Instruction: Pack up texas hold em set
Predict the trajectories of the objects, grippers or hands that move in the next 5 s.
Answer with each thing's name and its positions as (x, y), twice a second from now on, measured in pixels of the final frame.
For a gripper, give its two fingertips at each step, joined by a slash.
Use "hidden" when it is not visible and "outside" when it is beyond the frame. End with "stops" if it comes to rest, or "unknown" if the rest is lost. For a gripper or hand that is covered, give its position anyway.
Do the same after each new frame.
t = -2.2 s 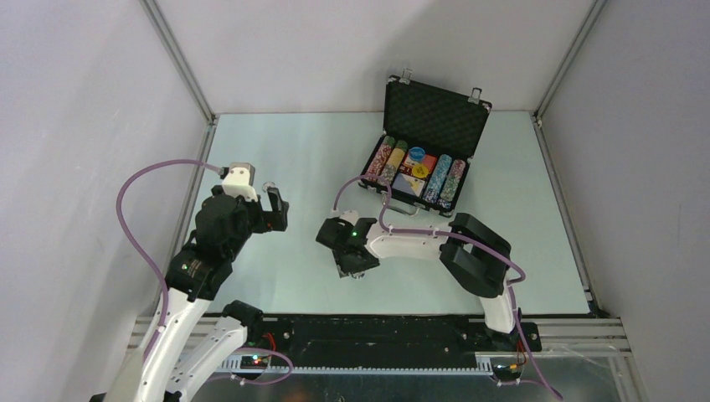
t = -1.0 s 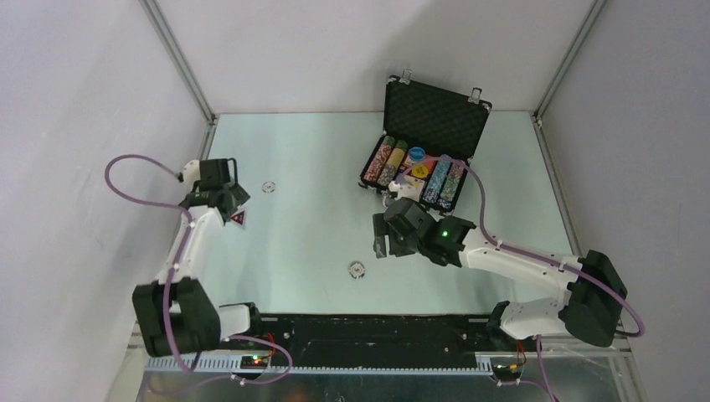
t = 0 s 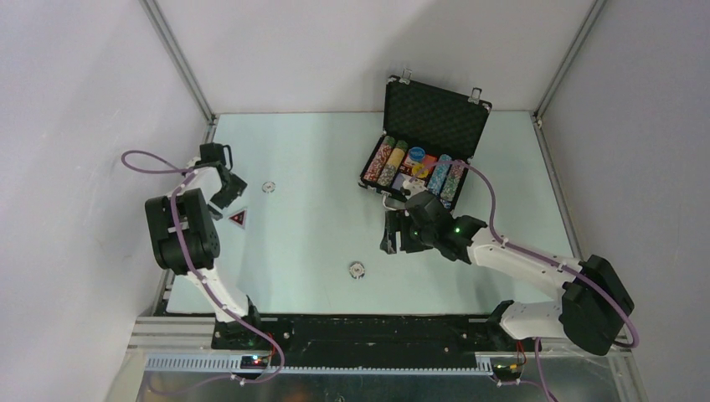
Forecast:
red and black triangular token: (238, 219) (241, 219) (249, 220) (257, 219) (263, 219) stops
robot's left gripper: (220, 216)/(237, 196) (227, 217)/(243, 197) (237, 219)/(252, 203) (249, 221)/(264, 209) (255, 221)/(272, 211) (259, 216)/(274, 208) (259, 216)/(274, 207) (243, 221)/(264, 205) (245, 222)/(268, 205) (247, 214)/(272, 200) (255, 210)/(278, 196)
robot's right gripper: (382, 246)/(405, 243) (384, 244)/(407, 241) (386, 246)/(409, 243) (388, 246)/(410, 244) (390, 249)/(413, 247) (392, 251)/(414, 249) stops

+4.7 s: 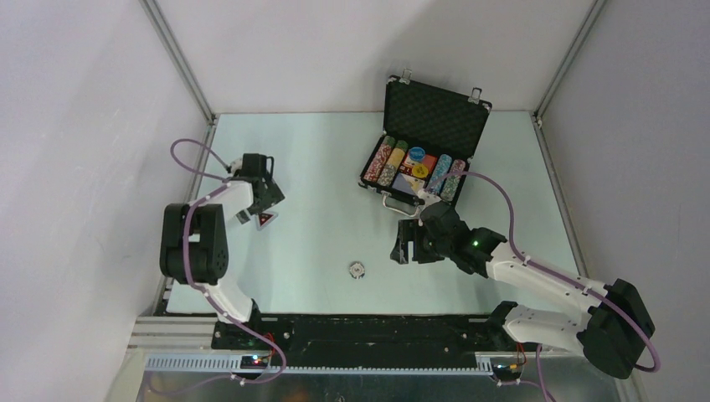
red and black triangular token: (265, 219) (265, 219) (265, 219) (265, 219) (265, 219) (265, 219) (265, 219) hidden (284, 225) (310, 230) (317, 233)
robot's left gripper: (249, 217)/(274, 202) (259, 210)/(279, 197) (262, 214)/(287, 199) (250, 181)/(277, 164) (217, 186)/(251, 172) (219, 198)/(252, 184) stops
robot's right gripper: (392, 256)/(415, 253) (392, 256)/(415, 253) (392, 256)/(415, 254) (376, 253)/(397, 249) (281, 212)/(299, 200) (265, 216)/(281, 202) (255, 223)/(272, 207) (256, 225)/(270, 212) (267, 217)/(276, 211) (306, 225)/(316, 219) (319, 223)/(335, 216)

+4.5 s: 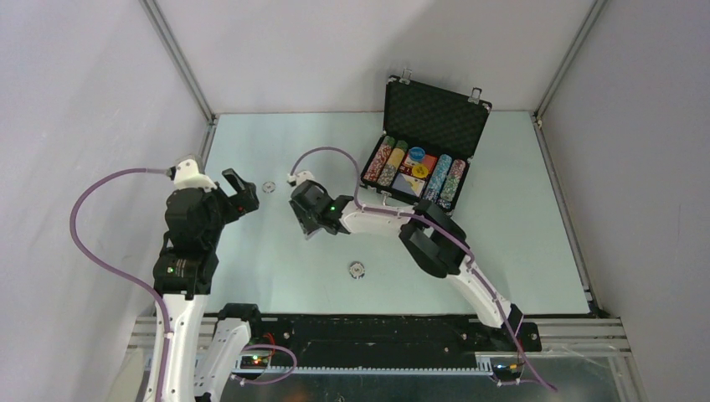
red and black triangular token: (309, 230) (317, 233) (324, 236) (332, 240) stops
robot's left gripper: (220, 197)/(252, 184) (220, 198)/(253, 185) (239, 197)/(268, 181) (242, 201)/(265, 183) (246, 204)/(266, 186) (254, 195)/(274, 180) (252, 193)/(274, 181) (256, 190)/(280, 182) stops
robot's right gripper: (304, 224)/(314, 218) (321, 225)/(336, 218) (325, 193)/(345, 186) (386, 235)/(405, 229) (397, 240)/(417, 235) (399, 241)/(420, 236) (401, 238)/(422, 234) (402, 238)/(423, 234) (406, 239)/(428, 235) stops

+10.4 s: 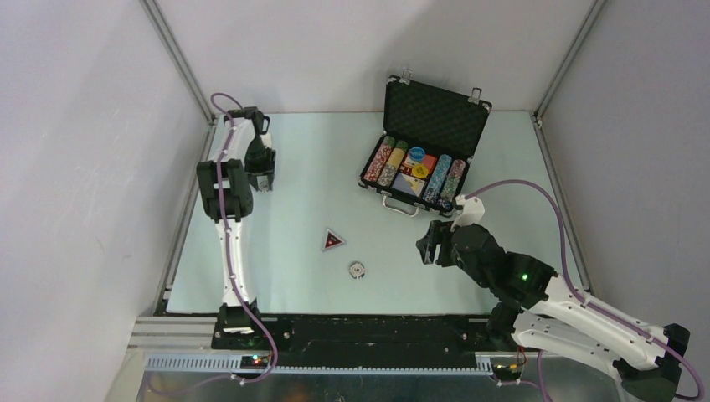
small white poker chip: (263, 183) (262, 182) (279, 180) (284, 179) stops
robot's left gripper: (258, 190)/(271, 189) (259, 189)/(272, 188) (282, 187)/(295, 187) (297, 186)/(314, 189) (267, 153)/(291, 149) (269, 173)/(292, 168) (272, 176)/(295, 170) (272, 177)/(298, 170) (276, 180)/(301, 172) (280, 180)/(304, 171) (291, 180)/(315, 172)

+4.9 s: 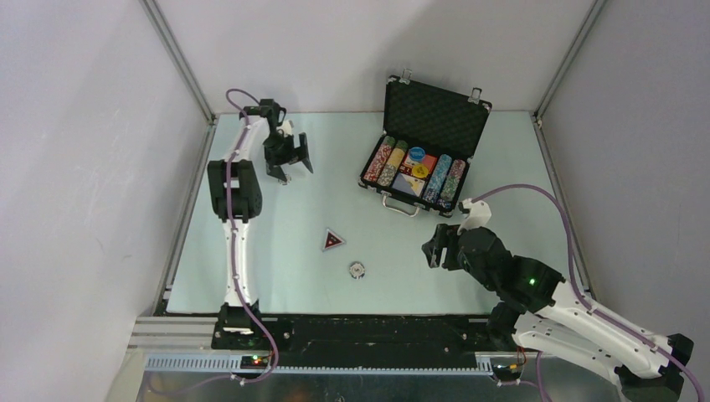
small white poker chip: (284, 179) (302, 182) (315, 185) (322, 189) stops
robot's left gripper: (288, 180)/(312, 172) (303, 180)/(328, 173) (327, 188)/(353, 185) (316, 170)/(344, 170) (308, 183)/(336, 183) (314, 187)/(338, 187) (318, 186)/(337, 185) (315, 188)/(334, 187) stops

